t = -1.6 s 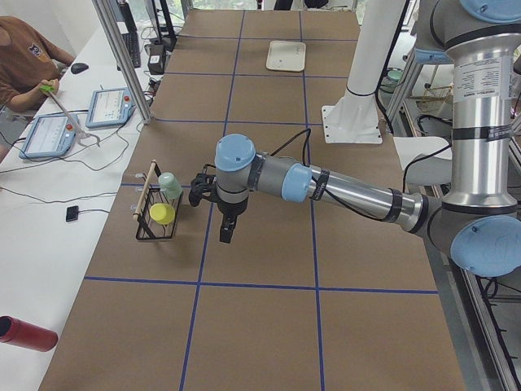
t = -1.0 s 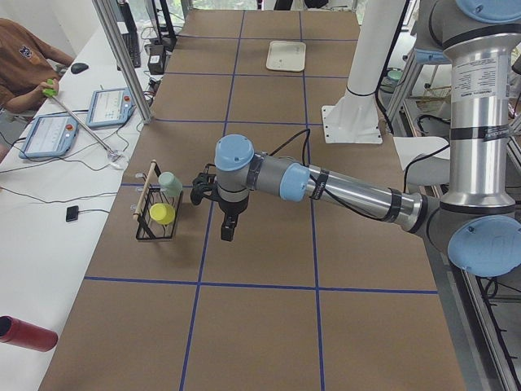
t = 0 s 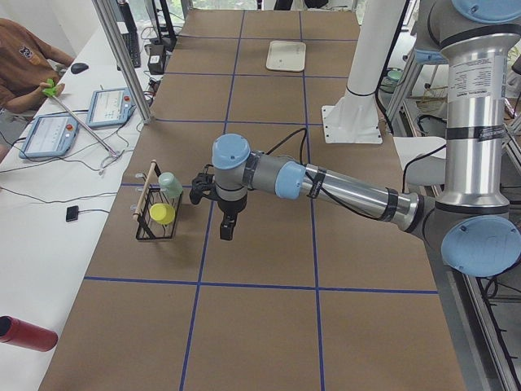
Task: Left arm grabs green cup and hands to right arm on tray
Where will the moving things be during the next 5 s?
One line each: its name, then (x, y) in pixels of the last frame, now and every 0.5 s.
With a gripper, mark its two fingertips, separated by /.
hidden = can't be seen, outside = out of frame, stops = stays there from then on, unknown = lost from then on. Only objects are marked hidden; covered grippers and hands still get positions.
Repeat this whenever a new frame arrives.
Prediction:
pale green cup: (170, 185) (170, 185) (170, 185) (170, 185) (170, 185) (170, 185) (170, 185) (171, 185) (169, 182) (165, 177) (163, 170)
robot's left gripper: (228, 237)/(236, 212) (217, 219)/(223, 195) (202, 193)/(208, 171) (183, 180)/(189, 161) (178, 185)/(184, 168) (171, 187)/(178, 170) (168, 189)/(175, 173) (165, 189)/(172, 174) (164, 188)/(170, 175) (161, 180)/(167, 168) (157, 171)/(163, 159)

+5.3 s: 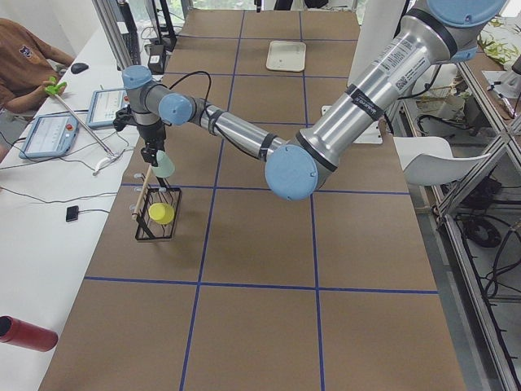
pale green cup: (162, 165) (177, 136) (193, 108) (216, 81) hidden hidden hidden hidden (253, 18) hidden hidden
robot's left gripper: (156, 165)/(162, 153) (165, 146)/(171, 133) (190, 110)/(192, 96) (215, 83)/(214, 67) (224, 72)/(222, 55) (230, 62)/(226, 45) (238, 49)/(235, 30) (249, 41)/(244, 23) (261, 33)/(254, 16) (268, 26)/(261, 10) (267, 23)/(260, 7)
robot's right gripper: (259, 13)/(256, 6) (258, 13)/(255, 7) (256, 14)/(254, 10) (249, 14)/(248, 13) (245, 16)/(245, 18) (242, 18)/(245, 23) (242, 16)/(246, 24) (243, 13)/(248, 26) (251, 8)/(255, 26) (257, 7)/(260, 27) (261, 7)/(264, 27)

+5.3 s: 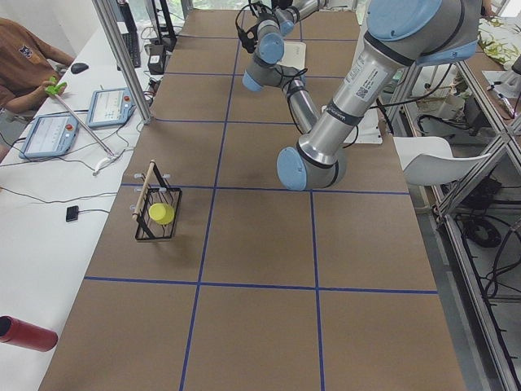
pale green cup: hidden hidden hidden hidden (265, 17) (263, 17) (261, 23) (259, 29) (264, 32) (271, 35) (276, 38)
robot's left gripper: (267, 19)/(259, 3) (269, 15)/(261, 0) (268, 17)/(261, 3) (268, 24)/(259, 3) (263, 40)/(254, 17) (250, 65)/(245, 42) (247, 72)/(241, 49) (247, 72)/(241, 49) (246, 73)/(240, 50) stops
robot's right gripper: (262, 8)/(265, 27) (262, 9)/(265, 26) (264, 16)/(265, 19) (264, 16)/(264, 17) (261, 17)/(261, 18) (264, 26)/(264, 27) (263, 27)/(264, 28) (260, 32)/(260, 33) (263, 37)/(263, 37) (267, 36)/(267, 35) (277, 38)/(277, 38)

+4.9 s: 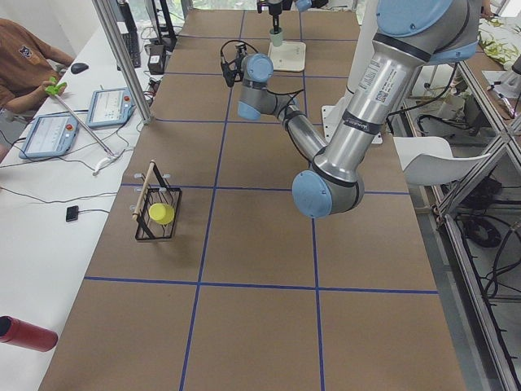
pale green cup: (276, 37) (279, 41) (282, 44) (282, 48) stops
robot's left gripper: (246, 76)/(239, 54) (245, 78)/(239, 56) (244, 81)/(238, 59) (244, 82)/(238, 60) (244, 81)/(238, 58) (238, 82)/(232, 59) (220, 113)/(220, 89) (206, 169)/(212, 147) (221, 224)/(231, 203) (248, 240)/(256, 215) (255, 237)/(261, 210)
robot's right gripper: (276, 37)/(276, 37) (281, 42)/(281, 42) (282, 44)/(282, 44) (282, 48)/(282, 47) (282, 46)/(281, 43) (277, 28)/(276, 22) (267, 17)/(267, 13) (260, 16)/(261, 11) (256, 12)/(257, 6) stops

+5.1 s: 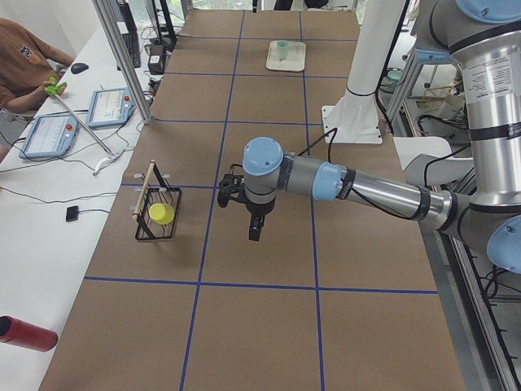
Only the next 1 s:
robot's left gripper: (255, 237)/(261, 210) (256, 241)/(262, 215) (252, 256)/(258, 229)

